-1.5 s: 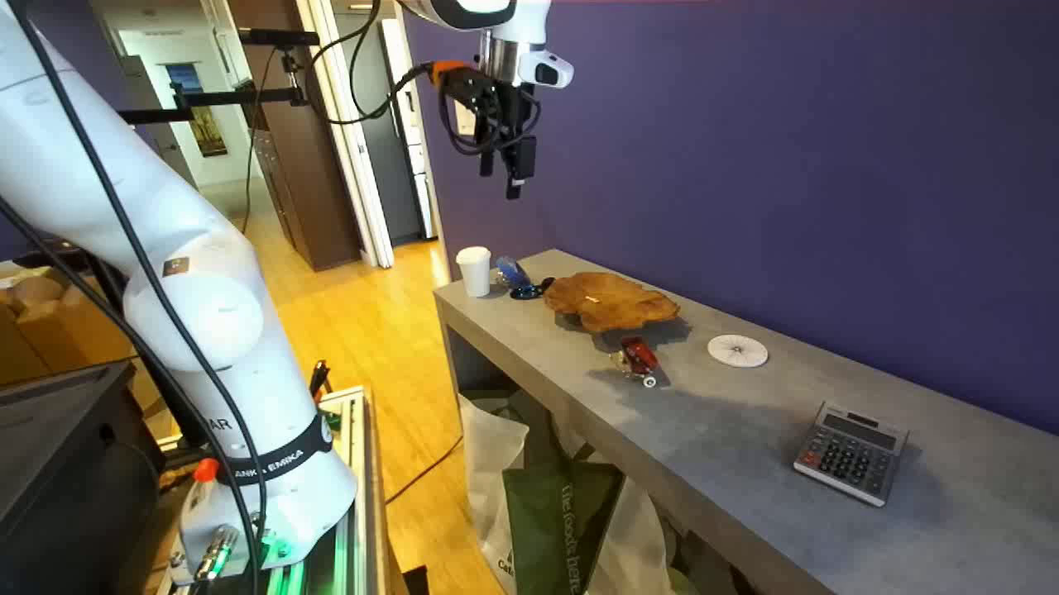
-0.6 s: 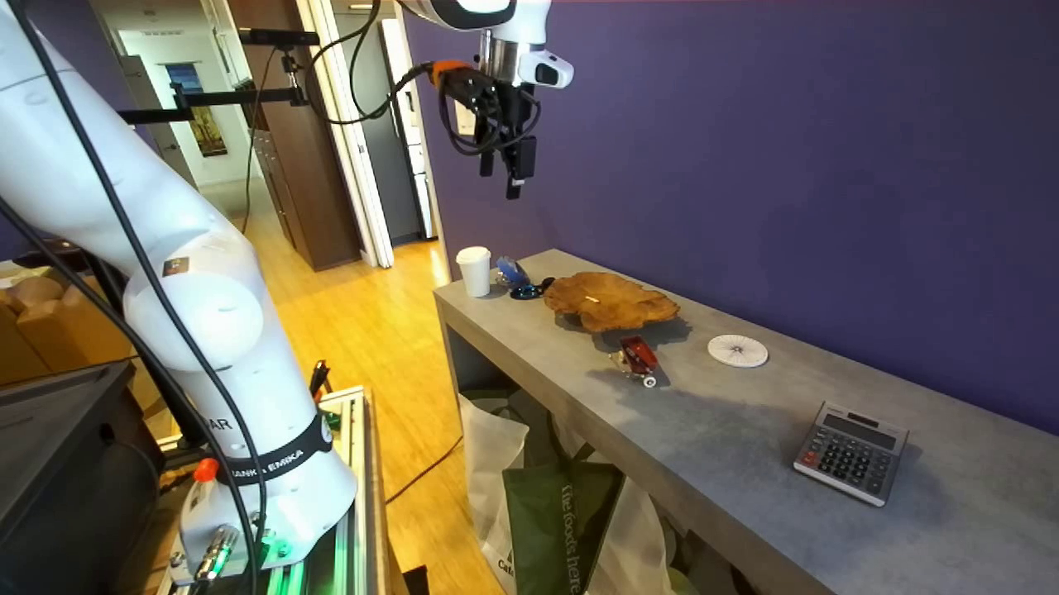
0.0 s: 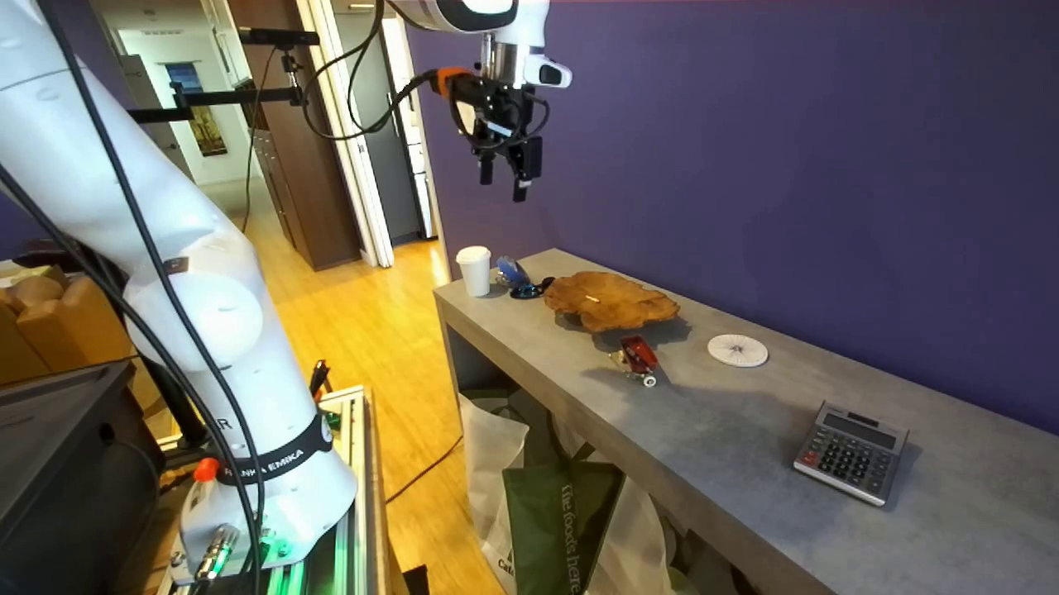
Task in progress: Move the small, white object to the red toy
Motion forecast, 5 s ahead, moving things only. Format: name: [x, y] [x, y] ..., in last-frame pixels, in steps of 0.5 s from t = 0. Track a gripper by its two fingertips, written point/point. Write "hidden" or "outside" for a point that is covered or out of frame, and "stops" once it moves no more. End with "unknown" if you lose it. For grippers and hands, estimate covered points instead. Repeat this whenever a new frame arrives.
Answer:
gripper: [520, 201]/[490, 186] [555, 207]/[514, 202] [592, 220]/[549, 221] [597, 228]/[555, 229] [597, 232]/[555, 234] [602, 254]/[566, 260] [598, 271]/[566, 278] [603, 279]/[578, 286] [605, 287]/[588, 293] [606, 296]/[592, 301] [605, 298]/[594, 303]

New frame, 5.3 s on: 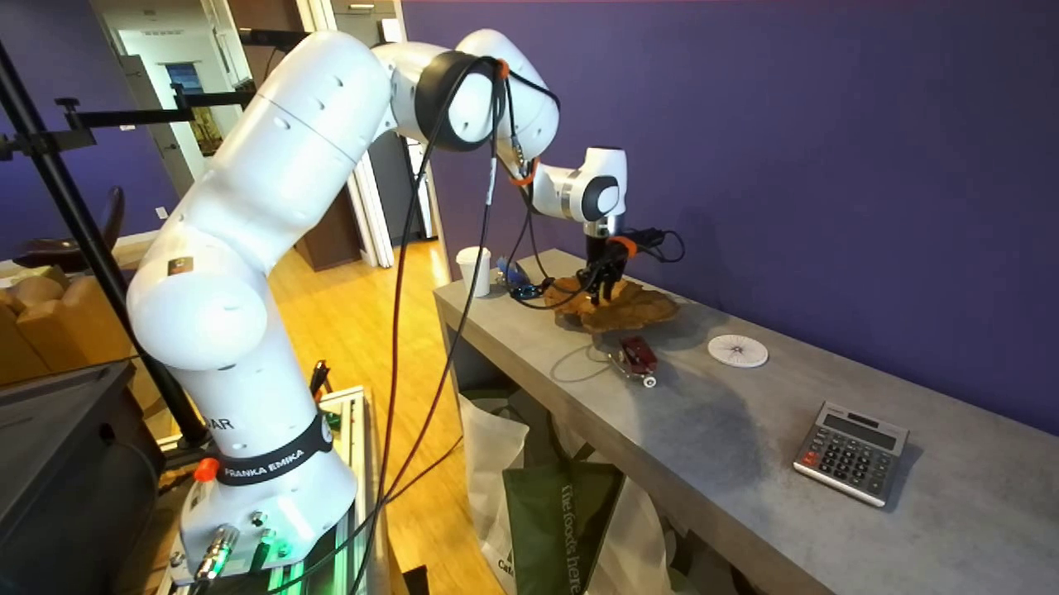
small white stick: [592, 297] [596, 299] [600, 295] [611, 280] [621, 283] [630, 288] [642, 293] [658, 301] [657, 317] [644, 327] [634, 334]
gripper: [608, 300]/[596, 305] [607, 302]/[599, 306] [605, 301]/[602, 302] [616, 284]/[613, 285] [636, 275]/[632, 276] [645, 291]/[641, 291] [640, 292]/[636, 291] [658, 300]/[654, 299] [665, 318]/[661, 317] [649, 329]/[645, 328] [635, 341]/[631, 340]

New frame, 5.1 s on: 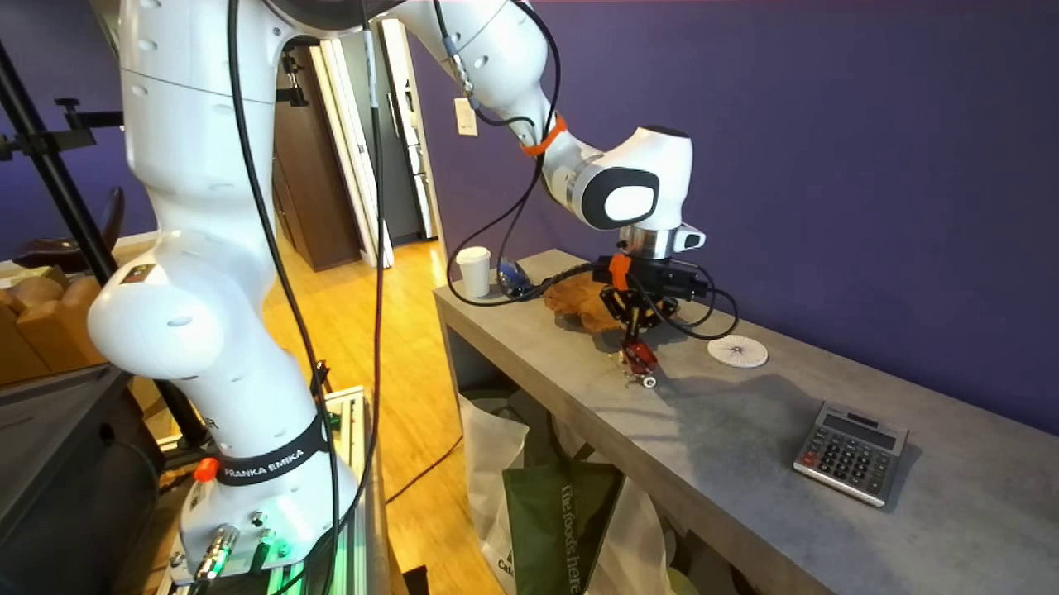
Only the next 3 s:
gripper: [635, 342]/[631, 341] [642, 344]/[638, 343] [641, 348]/[637, 348] [647, 348]/[637, 347] [659, 346]/[626, 341] [671, 338]/[627, 332] [665, 296]/[621, 283]

